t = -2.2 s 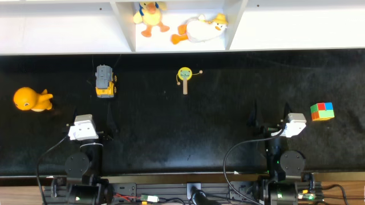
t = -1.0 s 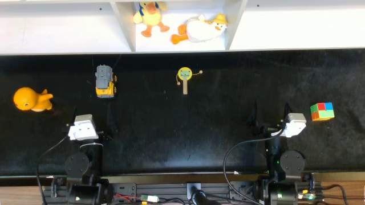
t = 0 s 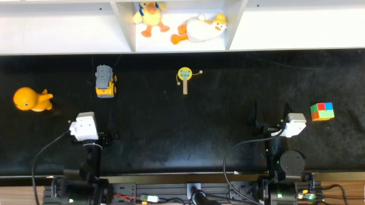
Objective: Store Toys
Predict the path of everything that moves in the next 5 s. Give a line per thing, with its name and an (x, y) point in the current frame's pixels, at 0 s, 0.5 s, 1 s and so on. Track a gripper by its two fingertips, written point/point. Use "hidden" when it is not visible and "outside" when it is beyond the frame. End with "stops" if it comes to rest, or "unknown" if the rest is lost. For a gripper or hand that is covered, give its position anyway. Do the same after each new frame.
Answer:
robot's left gripper: (79, 113)/(110, 110) (70, 118)/(103, 116) (59, 115)/(94, 113) (54, 107)/(86, 108) (48, 117)/(79, 121) (25, 117)/(59, 120) (13, 124)/(46, 122) (6, 119)/(38, 117) (3, 107)/(35, 107) (0, 105)/(31, 103) (7, 101)/(36, 101)

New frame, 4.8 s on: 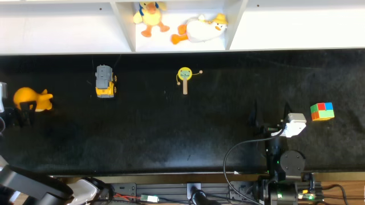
orange dinosaur toy: (33, 100) (33, 100) (31, 100) (33, 95) (21, 83) (26, 59) (27, 43) (25, 40) (27, 39) (29, 37) (30, 34)
robot's left gripper: (4, 103)/(34, 102) (9, 101)/(37, 101) (12, 102)/(33, 101) (22, 95)/(27, 96) (10, 86)/(13, 86) (4, 61)/(6, 61) (14, 45)/(17, 45) (16, 43)/(18, 42) (18, 44)/(21, 43) (20, 40)/(22, 39) (22, 37)/(24, 37)

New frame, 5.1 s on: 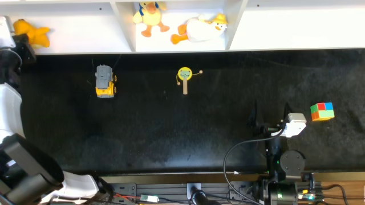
robot's left gripper: (23, 35)/(26, 35) (26, 32)/(30, 32) (15, 33)/(40, 29) (11, 31)/(42, 28) (19, 39)/(48, 35) (19, 56)/(52, 52) (51, 90)/(79, 85) (86, 89)/(113, 91) (92, 86)/(118, 86) stops

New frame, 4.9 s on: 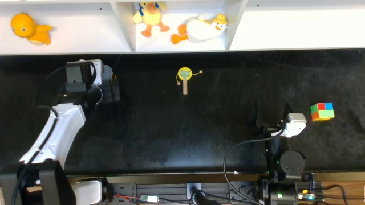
yellow and grey toy truck: (106, 82) (105, 80) (109, 81) (101, 74) (97, 68) (96, 46) (97, 34) (98, 32) stops
robot's left gripper: (93, 88)/(118, 85) (97, 87)/(109, 85) (100, 86)/(113, 86) (91, 82)/(105, 81) (89, 76)/(102, 74) (87, 53)/(101, 51) (89, 41)/(102, 39) (90, 37)/(103, 35) (82, 37)/(110, 32) (80, 53)/(109, 49) (79, 90)/(108, 86)

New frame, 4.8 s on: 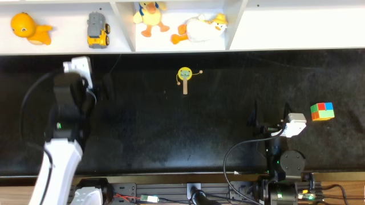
robot's left gripper: (80, 79)/(109, 75) (70, 93)/(101, 89) (65, 101)/(97, 95) (69, 110)/(100, 103) stops
robot's right gripper: (257, 101)/(287, 103) (257, 101)/(287, 103) (257, 101)/(287, 103) (257, 101)/(287, 103) (257, 101)/(287, 103) (257, 101)/(287, 103) (252, 102)/(281, 104) (238, 108)/(269, 110) (218, 97)/(249, 99) (189, 102)/(217, 98) (173, 91)/(199, 87)

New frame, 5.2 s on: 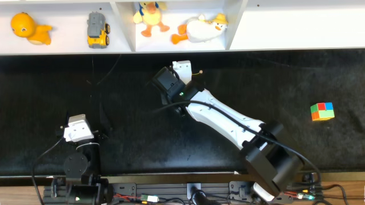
yellow rattle drum: (185, 78) (185, 78) (185, 78) (185, 78) hidden hidden hidden (273, 70) (268, 54) (264, 28) (254, 25)
robot's right gripper: (173, 91)/(199, 88) (175, 85)/(199, 83) (176, 87)/(197, 86) (180, 88)/(189, 87) (185, 89)/(188, 89) (207, 86)/(210, 86) (251, 99)/(254, 99) (273, 82)/(277, 83) (265, 70)/(269, 70) (265, 42)/(268, 41) (254, 37)/(258, 36)

